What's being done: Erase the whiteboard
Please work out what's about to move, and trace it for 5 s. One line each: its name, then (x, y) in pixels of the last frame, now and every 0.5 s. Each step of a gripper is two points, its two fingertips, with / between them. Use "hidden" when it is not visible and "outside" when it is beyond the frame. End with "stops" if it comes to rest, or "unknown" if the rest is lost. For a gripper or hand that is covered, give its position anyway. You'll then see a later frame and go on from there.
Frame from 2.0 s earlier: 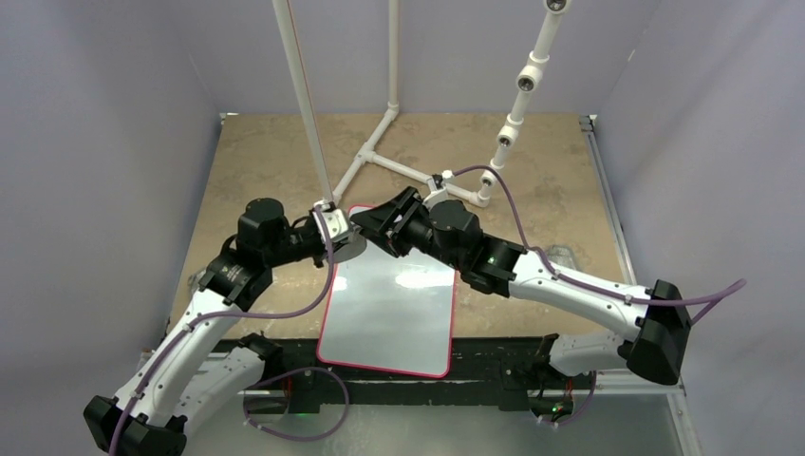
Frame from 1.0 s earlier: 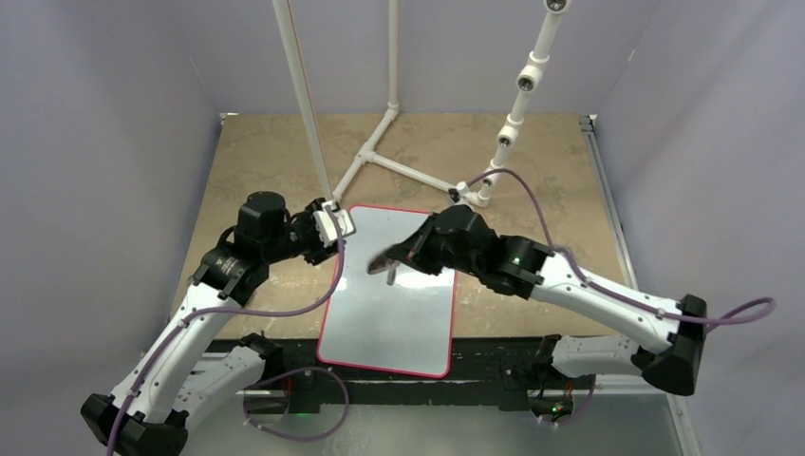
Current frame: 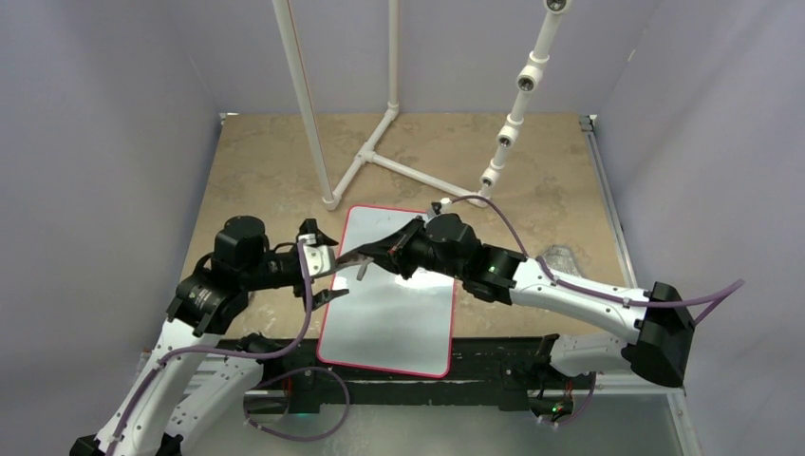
grey eraser sponge: (356, 257) (356, 242) (346, 239) (357, 246) (397, 267) (452, 293) (438, 271) (421, 250) (420, 252) (429, 269) (414, 273)
robot's left gripper: (341, 244)/(350, 289) (341, 243)/(341, 245) (331, 231)/(332, 233) (334, 233)/(335, 235) (340, 248)/(346, 282) (337, 245)/(348, 276) (324, 239)/(339, 266) (325, 265)/(331, 293) (318, 243)/(326, 263) (327, 247)/(333, 266) (330, 262)/(331, 285)
robot's right gripper: (361, 250)/(361, 250) (352, 236)/(353, 239) (334, 233)/(338, 246) (336, 239)/(336, 239) (393, 269)/(393, 269) (443, 291)/(443, 291) (419, 273)/(419, 273) (400, 244)/(400, 244) (401, 243)/(401, 243) (409, 262)/(409, 262) (382, 270)/(382, 270)

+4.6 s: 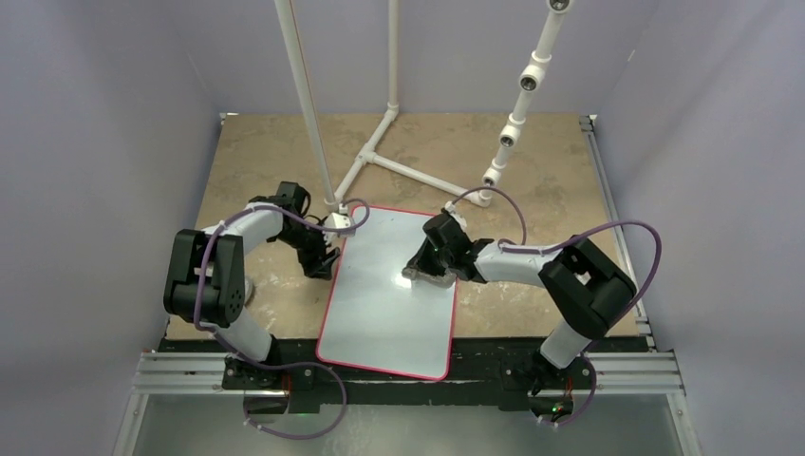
grey eraser sponge: (431, 273) (408, 273) (388, 271) (376, 264) (360, 255) (362, 257) (373, 261) (375, 261) (370, 246) (384, 234) (411, 241)
robot's left gripper: (328, 257)/(332, 277) (330, 263)/(330, 287) (331, 272)/(327, 296) (329, 281)/(324, 300) (326, 281)/(322, 298) (339, 281)/(332, 299) (340, 289)/(333, 306) (338, 292)/(333, 307) (338, 295)/(333, 306) stops
robot's right gripper: (411, 265)/(411, 265) (373, 273)/(373, 273) (366, 272)/(366, 272) (356, 266)/(356, 266) (339, 256)/(339, 256) (342, 256)/(342, 256) (346, 258)/(346, 258) (353, 259)/(353, 259) (391, 253)/(391, 253) (355, 224)/(355, 224) (399, 229)/(399, 229)

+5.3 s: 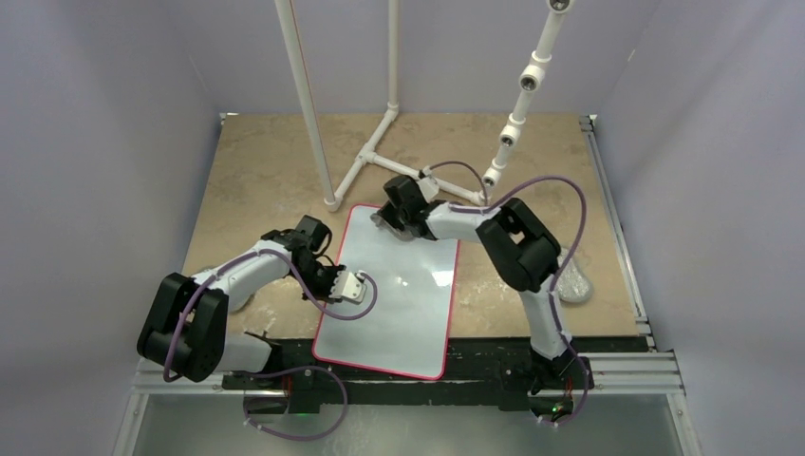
grey eraser sponge: (396, 225) (412, 240) (404, 229) (410, 235) (390, 226) (386, 235) (390, 239) (405, 235) (414, 228) (429, 233) (413, 260)
robot's right gripper: (382, 214)/(382, 214) (399, 228)/(399, 228) (363, 214)/(363, 214) (416, 225)/(416, 225) (371, 214)/(371, 214) (402, 233)/(402, 233) (354, 229)/(354, 229) (422, 231)/(422, 231) (383, 221)/(383, 221) (422, 223)/(422, 223) (405, 248)/(405, 248)

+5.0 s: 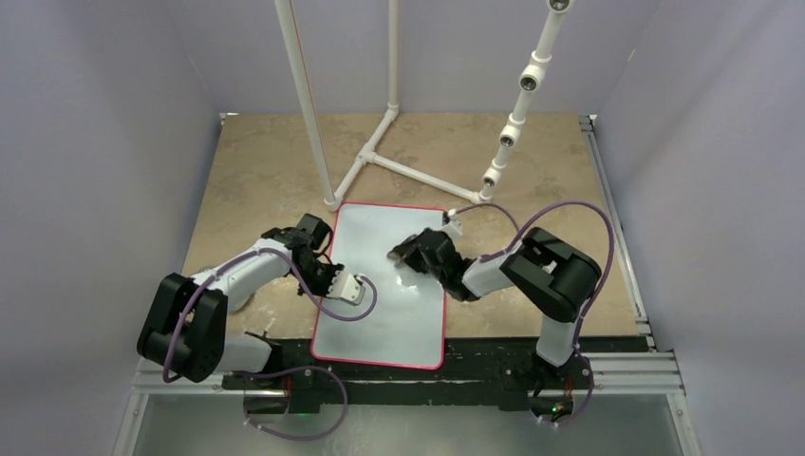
grey eraser sponge: (411, 262) (393, 278) (395, 268) (417, 251) (407, 233) (403, 221) (420, 233) (373, 226) (396, 259) (383, 255) (400, 270)
robot's right gripper: (398, 255)/(398, 255) (369, 284)/(369, 284) (399, 265)/(399, 265) (392, 226)/(392, 226) (430, 226)/(430, 226) (394, 210)/(394, 210) (417, 220)/(417, 220) (364, 213)/(364, 213) (387, 252)/(387, 252) (355, 244)/(355, 244) (410, 265)/(410, 265)

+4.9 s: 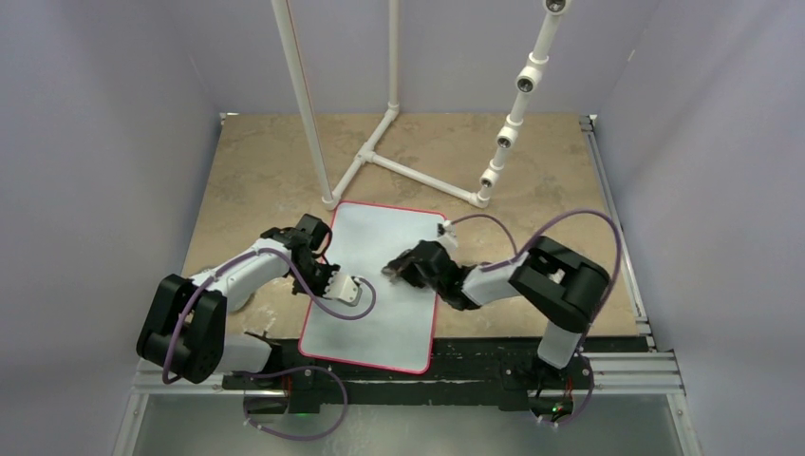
grey eraser sponge: (405, 272) (365, 256) (410, 278) (459, 285) (447, 255) (406, 228) (404, 231) (410, 236) (454, 242) (499, 247) (500, 254)
robot's left gripper: (317, 292)/(317, 294) (317, 292)/(316, 294) (316, 292)/(316, 293) (322, 224)/(323, 235) (314, 250)/(317, 260) (336, 278)/(336, 286) (337, 272)/(337, 279) (330, 270)/(331, 277) (290, 211)/(308, 243) (251, 207)/(284, 229) (244, 204)/(281, 218)
robot's right gripper: (396, 266)/(396, 266) (354, 247)/(354, 247) (396, 273)/(396, 273) (442, 271)/(442, 271) (433, 247)/(433, 247) (391, 224)/(391, 224) (364, 213)/(364, 213) (392, 237)/(392, 237) (434, 234)/(434, 234) (496, 242)/(497, 243) (475, 234)/(506, 250)

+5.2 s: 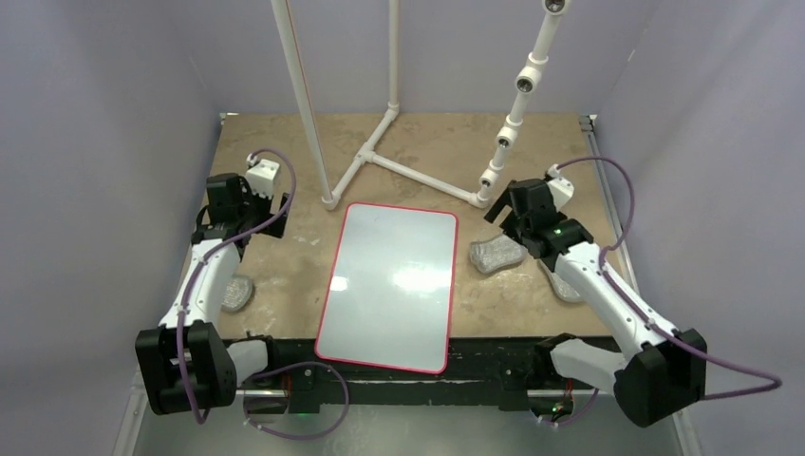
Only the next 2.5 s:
robot's left gripper: (246, 207)/(283, 219) (250, 205)/(286, 216) (264, 208)/(297, 215) (274, 208)/(306, 209) (289, 228)/(322, 235) (284, 209)/(318, 217)
robot's right gripper: (495, 213)/(526, 234) (532, 201)/(560, 225) (546, 186)/(575, 207) (543, 185)/(576, 201) (518, 205)/(554, 211) (524, 188)/(560, 193)

